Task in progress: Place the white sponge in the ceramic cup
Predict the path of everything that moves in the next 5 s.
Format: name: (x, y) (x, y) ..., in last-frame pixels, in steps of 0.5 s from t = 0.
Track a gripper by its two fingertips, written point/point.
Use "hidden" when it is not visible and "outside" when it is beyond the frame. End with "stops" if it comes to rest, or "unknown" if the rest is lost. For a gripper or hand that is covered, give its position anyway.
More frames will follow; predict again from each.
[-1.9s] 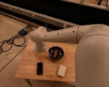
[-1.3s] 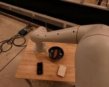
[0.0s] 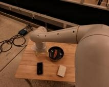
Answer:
robot's right gripper: (38, 57)/(49, 56) (38, 57)/(49, 56) (40, 58)/(51, 57) (46, 62)/(57, 63) (50, 67)/(61, 69) (55, 70)/(65, 72) (56, 71)/(66, 73) (58, 71)/(67, 73) (57, 71)/(67, 73) (58, 72)/(66, 74) (61, 72)/(63, 73)

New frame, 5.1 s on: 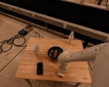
white sponge: (62, 71) (60, 64) (57, 59) (52, 54) (49, 50) (48, 48) (48, 46) (47, 45) (46, 42) (43, 41) (41, 39)
robot's right gripper: (62, 72)/(63, 73) (61, 66)/(62, 66) (58, 58)/(58, 58) (53, 54)/(54, 54) (50, 52)/(51, 52) (48, 49)/(49, 49) (48, 48)/(49, 48) (48, 47)/(48, 48) (47, 44)/(48, 45) (45, 42)/(45, 43) (42, 42)/(42, 42)

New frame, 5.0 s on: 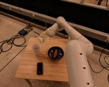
white sponge: (41, 39) (37, 40) (35, 41) (34, 43) (34, 44) (34, 45) (34, 46) (34, 46) (35, 47) stops
robot's right gripper: (42, 42)/(42, 42) (38, 42)/(39, 43) (36, 43)/(36, 44) (35, 45)/(36, 46) (34, 46)/(35, 47) (34, 48)/(34, 48) (34, 49)/(34, 50) (35, 49)/(36, 49) (33, 45)/(37, 51) (32, 42)/(39, 52) (33, 42)/(39, 52)

